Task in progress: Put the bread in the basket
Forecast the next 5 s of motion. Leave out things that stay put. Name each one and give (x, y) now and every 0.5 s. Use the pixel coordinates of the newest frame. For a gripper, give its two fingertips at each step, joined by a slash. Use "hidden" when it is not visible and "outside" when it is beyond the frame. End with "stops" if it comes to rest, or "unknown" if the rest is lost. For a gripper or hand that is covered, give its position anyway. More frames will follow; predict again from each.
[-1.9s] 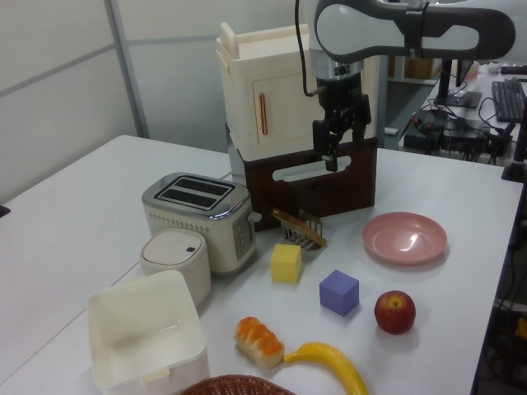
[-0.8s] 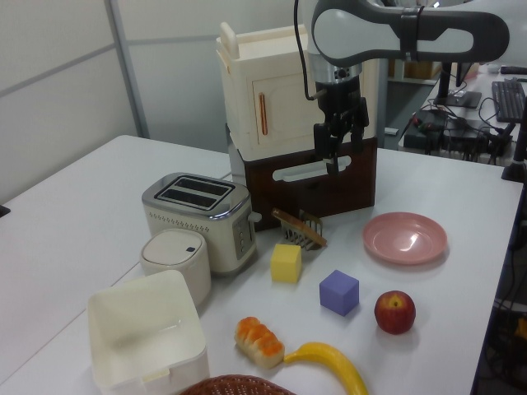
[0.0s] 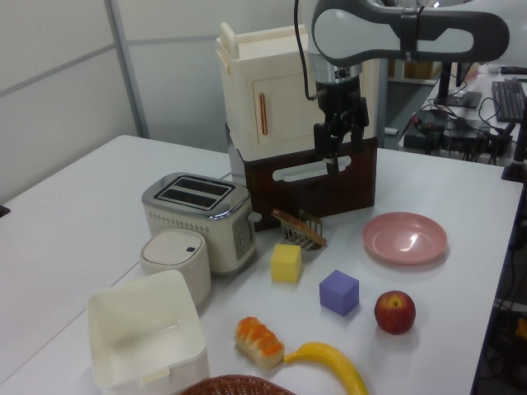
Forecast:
gripper: (357, 152)/(335, 172) (358, 153)/(335, 173) (359, 156)/(336, 176) (360, 157)/(337, 177) (359, 164)/(337, 185) (360, 167)/(336, 188) (346, 180)/(319, 200) (320, 217)/(288, 235) (311, 231)/(274, 245) (299, 270)/(264, 289) (286, 298)/(252, 319)

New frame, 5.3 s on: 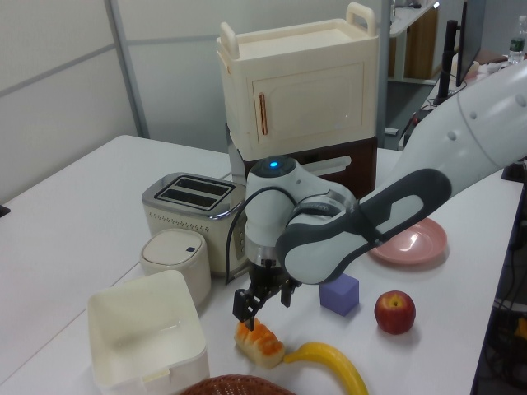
bread roll with orange topping: (259, 342) (259, 342) (259, 342) (259, 342) (262, 340) (265, 293) (282, 299) (278, 348) (271, 382) (267, 391) hidden
gripper: (284, 305)/(251, 326) (277, 308)/(245, 331) (274, 319)/(242, 343) (273, 321)/(243, 347) (263, 331)/(254, 340) (266, 282)/(257, 288) (282, 287)/(273, 295) (277, 339)/(269, 350) (266, 373)/(257, 385) (265, 373)/outside (269, 354)/outside

